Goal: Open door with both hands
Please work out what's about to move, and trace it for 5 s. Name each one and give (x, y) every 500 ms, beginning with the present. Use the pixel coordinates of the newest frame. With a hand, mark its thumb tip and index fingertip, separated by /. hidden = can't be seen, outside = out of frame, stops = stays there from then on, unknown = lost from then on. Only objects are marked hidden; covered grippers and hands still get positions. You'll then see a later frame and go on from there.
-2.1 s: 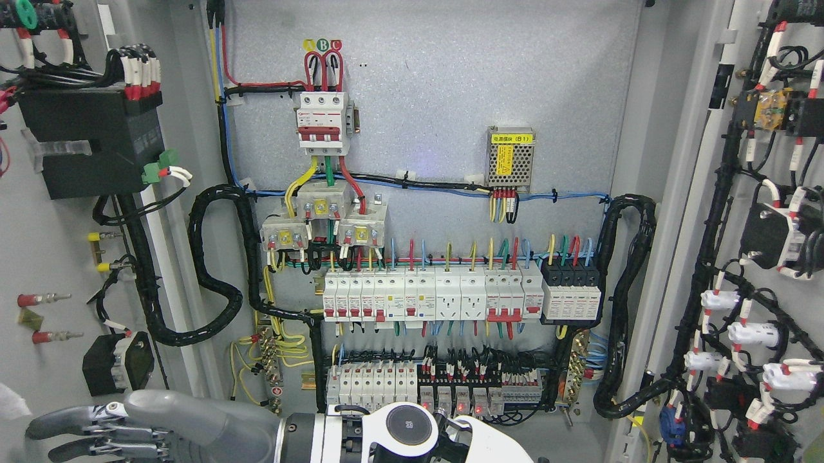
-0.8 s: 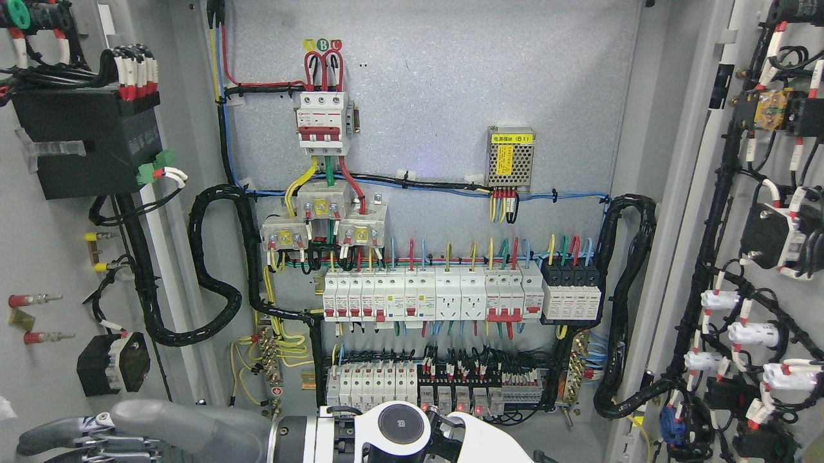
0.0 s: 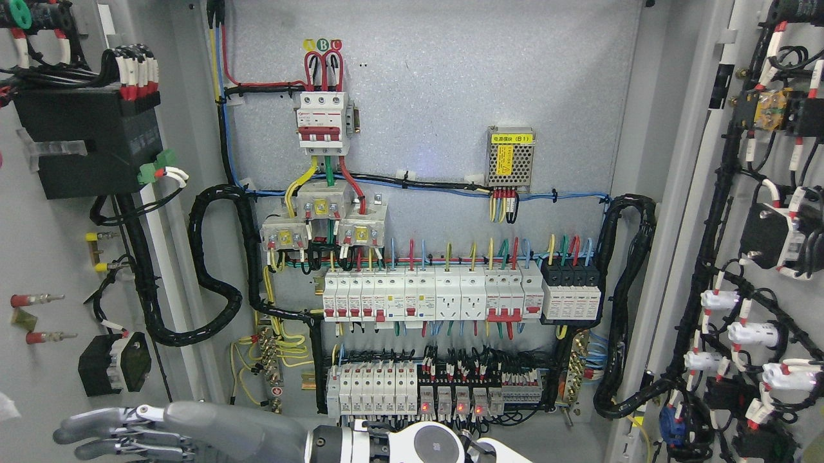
right robot hand: (165, 413)/(60, 426) (257, 435)/(158, 413) (367, 442)/(284, 391) (464, 458)/(389, 418) (521, 462)/(455, 451) outside outside outside outside outside outside

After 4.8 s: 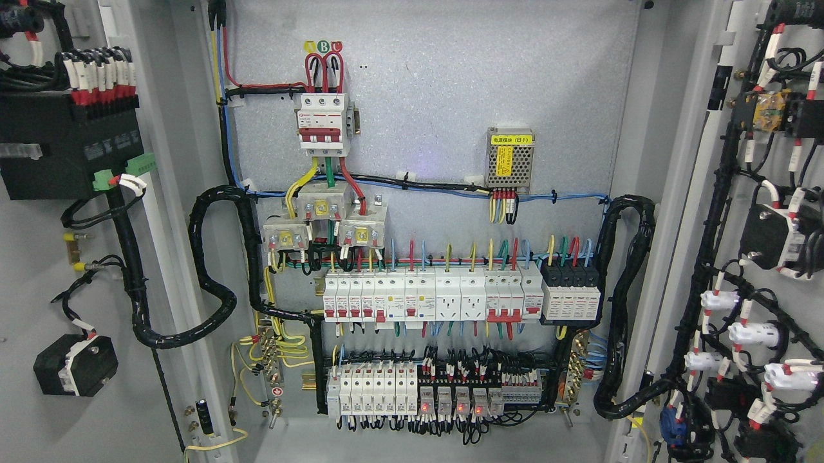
grey cabinet door with wired switches: (766, 255) (770, 256) (774, 257) (778, 258) stops

